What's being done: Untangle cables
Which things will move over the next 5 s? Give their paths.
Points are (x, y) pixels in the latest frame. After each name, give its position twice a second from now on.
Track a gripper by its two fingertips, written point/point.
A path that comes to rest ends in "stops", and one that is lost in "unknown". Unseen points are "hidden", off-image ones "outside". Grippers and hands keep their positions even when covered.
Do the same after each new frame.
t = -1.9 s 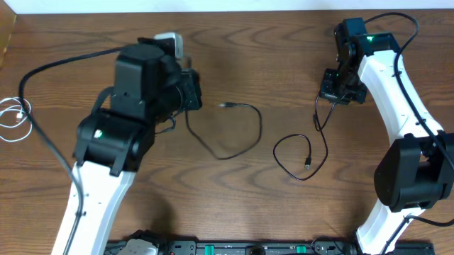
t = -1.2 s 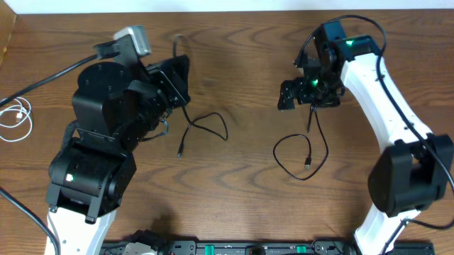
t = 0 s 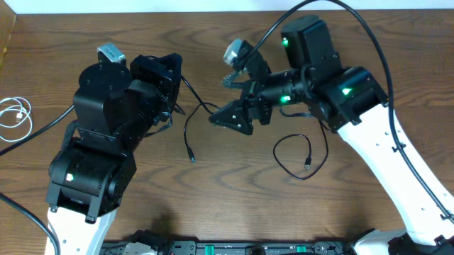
long black USB cable: (187, 100) (186, 100) (185, 99) (189, 115) (204, 110) (208, 115) (210, 119) (209, 121) (209, 121) stops
robot's left gripper: (178, 55)/(178, 53) (179, 55)/(179, 54) (179, 56)/(179, 55) (161, 78)/(162, 70) (165, 89)/(172, 80) (203, 85)/(213, 83) (205, 83)/(216, 83) (208, 87)/(218, 88) (211, 88)/(217, 89) (214, 88)/(215, 89) (206, 83)/(208, 83)
robot's right gripper: (211, 118)/(223, 86) (203, 116)/(212, 97) (200, 108)/(200, 108) (197, 102)/(197, 102) (207, 80)/(207, 80) (207, 75)/(207, 75) (208, 75)/(208, 75) (206, 71)/(206, 71) (206, 72)/(206, 72) (207, 73)/(207, 73) (234, 71)/(240, 79)

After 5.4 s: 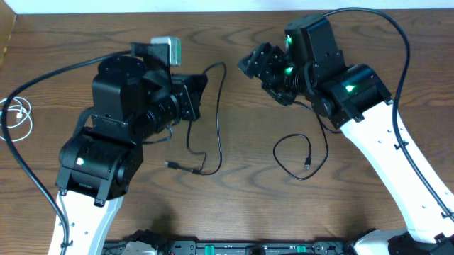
long black USB cable: (204, 124) (197, 75) (182, 45) (153, 42) (125, 39) (108, 38) stops
robot's left gripper: (204, 70)/(205, 70) (188, 10)/(190, 9) outside outside outside/(27, 64) (57, 65)/(81, 49) (123, 57)/(124, 57) (136, 66)/(137, 66) (154, 62)/(155, 62) (173, 60)/(175, 60) (112, 44)/(128, 35)
robot's right gripper: (243, 65)/(263, 83) (265, 88)/(294, 103) (269, 96)/(298, 110) (270, 115)/(302, 126) (258, 131)/(291, 140) (254, 133)/(290, 143) (256, 134)/(288, 143) (259, 139)/(291, 147) (258, 138)/(291, 147) (260, 142)/(294, 150) (262, 141)/(297, 149)

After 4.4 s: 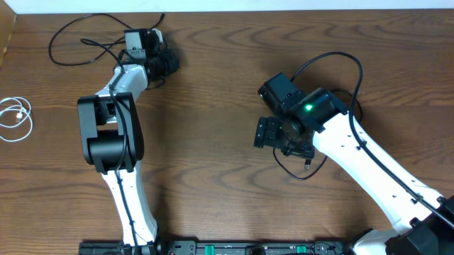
curled black USB cable: (318, 137) (318, 137) (318, 137) (318, 137) (318, 137) (318, 137) (318, 137) (318, 137) (314, 134) (311, 131) (307, 127)
robot's left gripper: (176, 60)/(177, 60) (124, 42)/(139, 34) (99, 60)/(110, 55) (70, 54)/(77, 49) (40, 82)/(54, 69) (36, 40)/(51, 18) (169, 79)/(188, 63) (183, 100)/(213, 94) (181, 105)/(210, 101) (185, 107)/(214, 102) (215, 110)/(240, 104)
robot's right gripper: (260, 142)/(293, 150) (262, 141)/(297, 149) (263, 142)/(300, 151) (267, 148)/(303, 156) (268, 147)/(306, 155) (326, 123)/(363, 140) (329, 121)/(361, 135) (316, 145)/(336, 153) (320, 152)/(334, 157) (319, 149)/(319, 149) (296, 110)/(296, 110)

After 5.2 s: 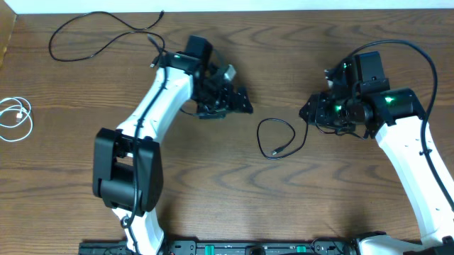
curled black USB cable: (306, 125) (306, 125) (306, 125) (306, 125) (308, 125) (312, 123) (313, 121) (313, 103) (285, 95) (250, 127) (248, 128)
robot's left gripper: (226, 113)/(251, 110) (267, 120)/(293, 133) (303, 124)/(326, 142) (304, 121)/(321, 132) (306, 124)/(314, 130) (310, 127)/(310, 128) (315, 118)/(316, 118) (317, 99)/(318, 100) (281, 53)/(283, 53) (194, 58)/(195, 57) (217, 94)/(236, 94)
robot's right gripper: (300, 113)/(317, 117) (367, 105)/(396, 130) (377, 118)/(403, 147) (375, 121)/(403, 148) (375, 121)/(403, 149) (374, 124)/(402, 151) (374, 124)/(402, 152) (368, 123)/(396, 148) (350, 119)/(378, 139) (338, 118)/(366, 136) (331, 112)/(360, 130)

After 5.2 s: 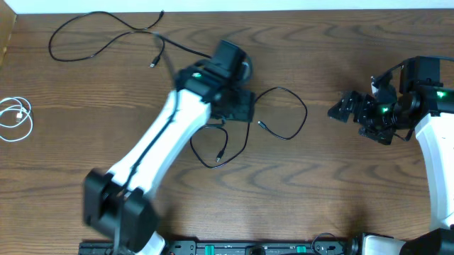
curled black USB cable: (248, 128) (248, 128) (248, 128) (248, 128) (248, 128) (249, 128) (245, 115) (215, 69) (151, 85) (86, 101) (70, 103)
robot's left gripper: (233, 108)/(254, 111) (243, 122)/(261, 126) (242, 123)/(258, 129) (243, 123)/(257, 128) (244, 123)/(257, 127) (250, 125)/(251, 126) (252, 105)/(253, 105) (190, 54)/(192, 53) (87, 55)/(89, 54) (42, 78)/(43, 77) (28, 79)/(29, 78)

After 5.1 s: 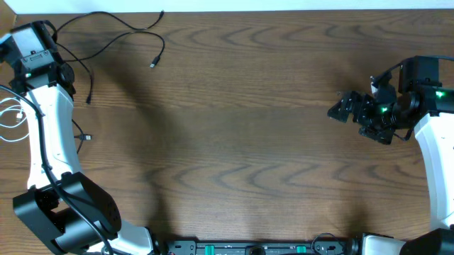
curled black USB cable: (70, 103) (81, 113) (89, 121) stops
robot's left gripper: (28, 79)/(29, 78) (51, 99)/(52, 98) (72, 111)/(74, 110) (65, 117)/(81, 100) (107, 101)/(124, 92) (104, 109)/(123, 101) (101, 108)/(102, 108) (72, 111)/(82, 103) (61, 122)/(76, 108) (53, 154)/(61, 134) (64, 159)/(69, 142)

